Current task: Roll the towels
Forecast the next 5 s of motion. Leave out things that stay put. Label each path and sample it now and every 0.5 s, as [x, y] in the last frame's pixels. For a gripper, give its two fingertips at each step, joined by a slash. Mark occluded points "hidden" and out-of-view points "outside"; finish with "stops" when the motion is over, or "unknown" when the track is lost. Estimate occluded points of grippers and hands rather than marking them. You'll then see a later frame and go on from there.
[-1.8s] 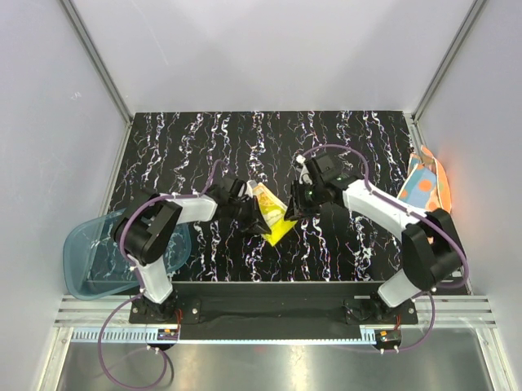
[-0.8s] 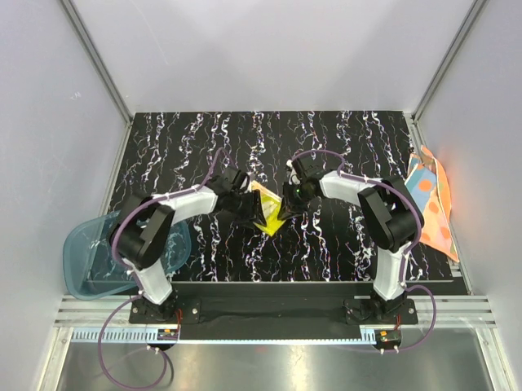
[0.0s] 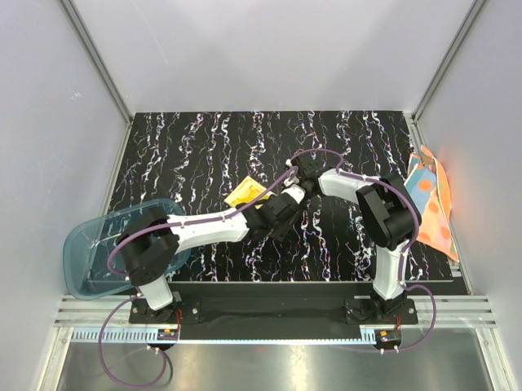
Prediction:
yellow patterned towel: [258, 203] [258, 203] [258, 201] [258, 199] [268, 210] [279, 225] [276, 225] stops
robot's left gripper: [271, 220]/[282, 228] [269, 221]/[280, 229] [266, 217]/[277, 224] [268, 213]/[272, 215] [290, 232]/[293, 233] [291, 240]/[293, 239] [287, 240]/[288, 238] [284, 238]/[285, 235] [284, 236]/[285, 234] [284, 236]/[285, 234] [274, 238]/[284, 232]
robot's right gripper: [279, 217]/[281, 218] [279, 217]/[281, 218] [280, 215]/[283, 216] [297, 202]/[309, 205] [303, 205]/[321, 210] [306, 214]/[323, 220] [293, 233]/[307, 239] [286, 233]/[298, 238] [285, 226]/[296, 231] [289, 227]/[292, 229] [293, 229]/[295, 229]

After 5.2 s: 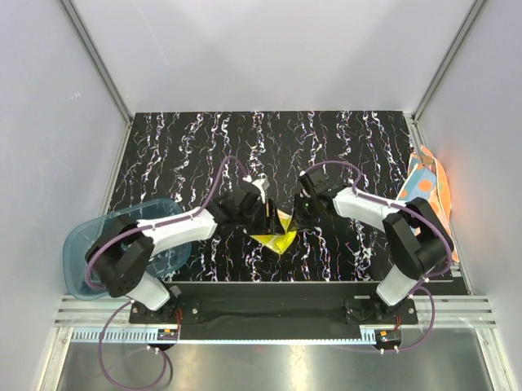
robot's left gripper: [270, 232]/[284, 232] [274, 239]/[288, 243] [281, 241]/[281, 241] [276, 239]/[276, 239] [273, 238]/[273, 237] [272, 239]/[272, 238] [257, 239]/[272, 235] [263, 224]/[280, 232] [264, 229]/[276, 238] [266, 236]/[270, 239] [275, 243]/[277, 245]
robot's right gripper: [290, 230]/[292, 231] [292, 230]/[293, 231] [291, 231]/[294, 231] [293, 207]/[304, 209] [278, 222]/[278, 222] [275, 224]/[275, 224] [272, 224]/[272, 224] [272, 224]/[272, 224] [270, 224]/[270, 224] [269, 224]/[269, 224] [294, 210]/[294, 210]

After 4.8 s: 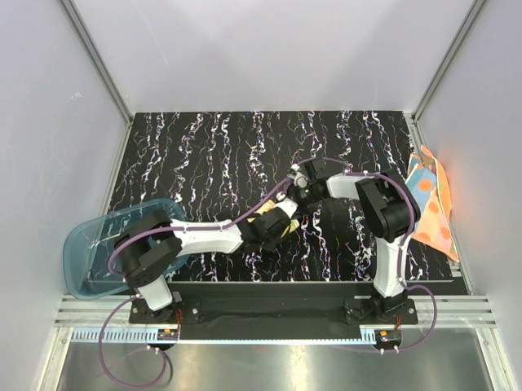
yellow patterned towel: [272, 222] [291, 239] [286, 242] [276, 242] [273, 241] [270, 240] [269, 239] [272, 237] [279, 240] stops
robot's left gripper: [271, 238]/[274, 240] [286, 253]/[289, 254] [286, 257]/[288, 256] [277, 255]/[279, 254] [275, 254]/[277, 252] [274, 253]/[275, 251] [274, 252]/[275, 251] [267, 243]/[279, 241] [277, 245]/[292, 253] [280, 250]/[289, 255] [277, 252]/[279, 253]
robot's right gripper: [278, 220]/[278, 220] [309, 196]/[309, 196] [306, 221]/[308, 222] [287, 230]/[295, 235] [282, 241]/[291, 246] [277, 239]/[287, 245] [274, 241]/[277, 243] [283, 237]/[286, 238] [288, 241]/[292, 241] [288, 241]/[292, 242] [281, 235]/[293, 237]

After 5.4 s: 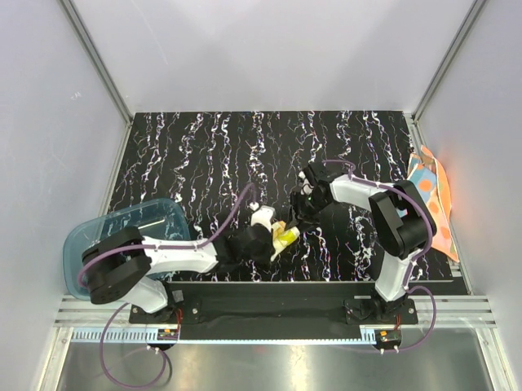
yellow patterned towel: [280, 239] [277, 237] [275, 236] [272, 235] [270, 233] [267, 231] [266, 230] [267, 229] [247, 226] [199, 219] [174, 221]
robot's left gripper: [270, 249]/[273, 250] [270, 248]/[272, 248] [271, 245]/[272, 244] [267, 244]/[268, 243] [259, 241]/[265, 238] [243, 231]/[256, 230] [254, 231]/[267, 231] [265, 231]/[265, 231] [255, 229]/[256, 229] [201, 203]/[202, 202] [164, 229]/[165, 229]
robot's right gripper: [287, 230]/[298, 232] [302, 225]/[314, 228] [290, 226]/[301, 230] [275, 231]/[283, 235] [274, 230]/[277, 231] [274, 227]/[277, 228] [272, 229]/[276, 229] [273, 227]/[277, 227] [275, 216]/[297, 217] [290, 207]/[312, 210] [288, 207]/[310, 211]

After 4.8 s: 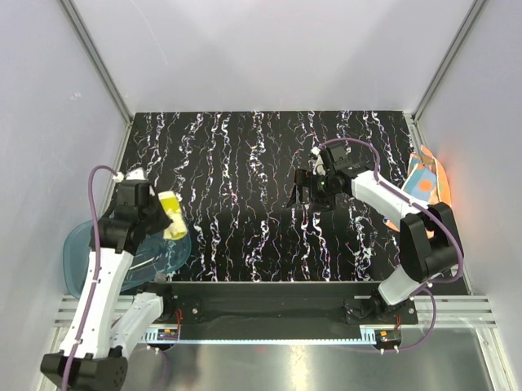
yellow patterned towel: [170, 215] [180, 229] [207, 218] [229, 213] [234, 215] [234, 214] [231, 215] [218, 216] [198, 215] [192, 216] [192, 216]
translucent blue plastic bin: [126, 248] [134, 245] [166, 232] [189, 220] [194, 217] [194, 217] [192, 216] [179, 216] [158, 215] [150, 215] [150, 215]
robot's left gripper: [167, 219]/[167, 219] [173, 233]/[174, 233] [212, 218]/[212, 217] [225, 219]/[225, 219] [226, 221]/[235, 218] [217, 219]/[231, 214] [205, 203]/[224, 198] [188, 208]/[207, 203] [186, 211]/[205, 206] [193, 205]/[211, 202] [207, 207]/[226, 209]
robot's right gripper: [289, 207]/[310, 211] [288, 209]/[310, 212] [289, 210]/[310, 212] [288, 209]/[309, 212] [269, 220]/[289, 222] [267, 217]/[287, 219] [255, 217]/[267, 218] [239, 220]/[242, 220] [213, 219]/[216, 219] [236, 224]/[242, 224] [348, 184]/[369, 194]

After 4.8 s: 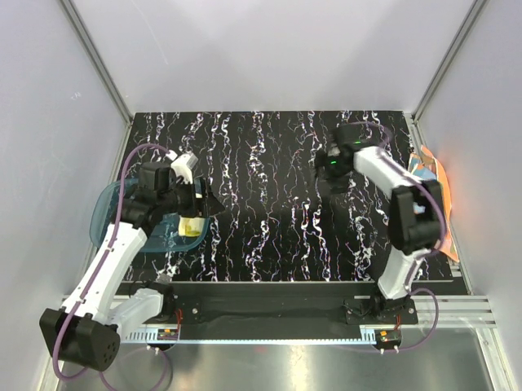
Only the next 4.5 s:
orange and blue polka-dot towel: [425, 207] [425, 208] [424, 210] [378, 208] [315, 199] [306, 198] stops
robot's left gripper: [206, 207]/[224, 208] [212, 212]/[230, 214] [214, 214]/[232, 217] [211, 214]/[230, 216] [209, 214]/[229, 216] [246, 220]/[266, 220] [253, 230]/[272, 231] [258, 230]/[276, 231] stops
robot's right gripper: [308, 188]/[328, 194] [390, 203]/[410, 216] [398, 208]/[398, 208] [339, 198]/[339, 198] [270, 166]/[283, 181] [345, 162]/[365, 172] [369, 156]/[385, 163] [368, 169]/[376, 172] [367, 171]/[377, 175] [369, 174]/[369, 174]

